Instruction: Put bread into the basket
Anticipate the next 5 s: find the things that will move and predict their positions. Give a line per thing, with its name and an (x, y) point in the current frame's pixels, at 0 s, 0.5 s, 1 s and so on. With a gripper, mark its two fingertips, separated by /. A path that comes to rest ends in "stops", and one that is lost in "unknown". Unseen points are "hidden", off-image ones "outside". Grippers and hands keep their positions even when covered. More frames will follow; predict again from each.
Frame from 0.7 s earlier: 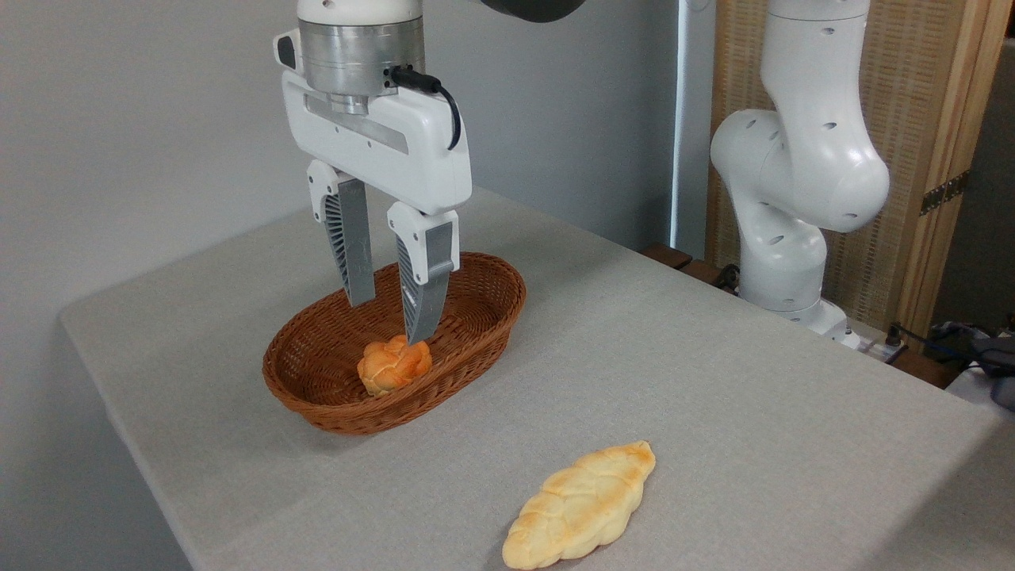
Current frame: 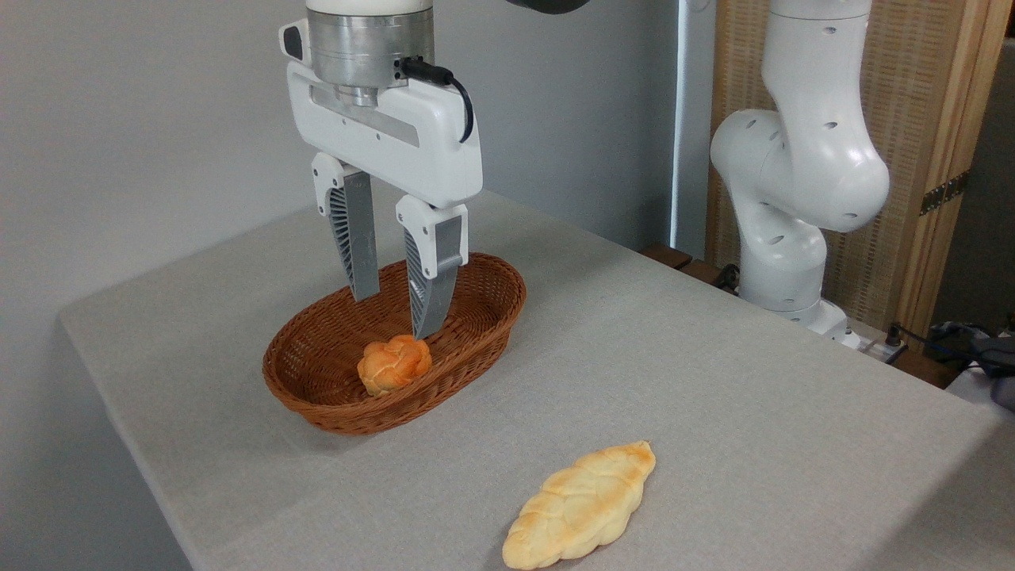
robot gripper: (366, 297)/(427, 335) (380, 301)/(442, 341) (393, 305)/(457, 347) (409, 313)/(477, 355) (422, 324)/(493, 364) (427, 330)/(498, 369) (430, 332)/(500, 371) (462, 349)/(528, 395) (482, 414)/(547, 465) (503, 479)/(566, 535) (506, 487)/(568, 542)

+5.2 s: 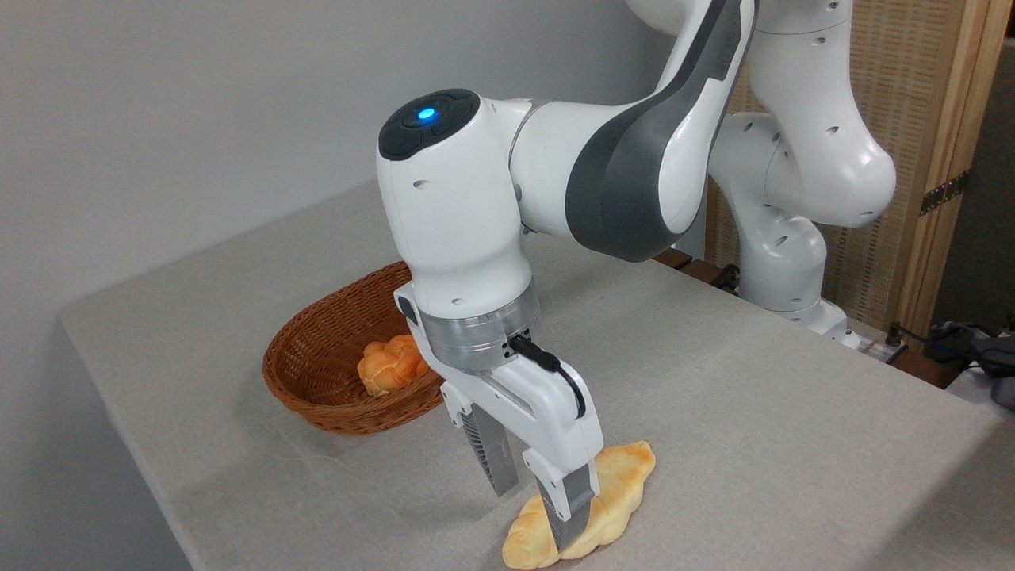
long golden croissant: (580, 504) (580, 504) (580, 504) (573, 506) (565, 508) (530, 427) (438, 325) (403, 270) (419, 325) (397, 319) (384, 316)
robot gripper: (507, 490)/(569, 546) (515, 501)/(576, 558) (517, 504)/(577, 560) (515, 507)/(563, 550) (514, 509)/(549, 541) (482, 426)/(518, 458) (395, 324)/(430, 352) (363, 271)/(392, 295) (366, 285)/(404, 316) (364, 302)/(418, 337) (381, 321)/(445, 363)

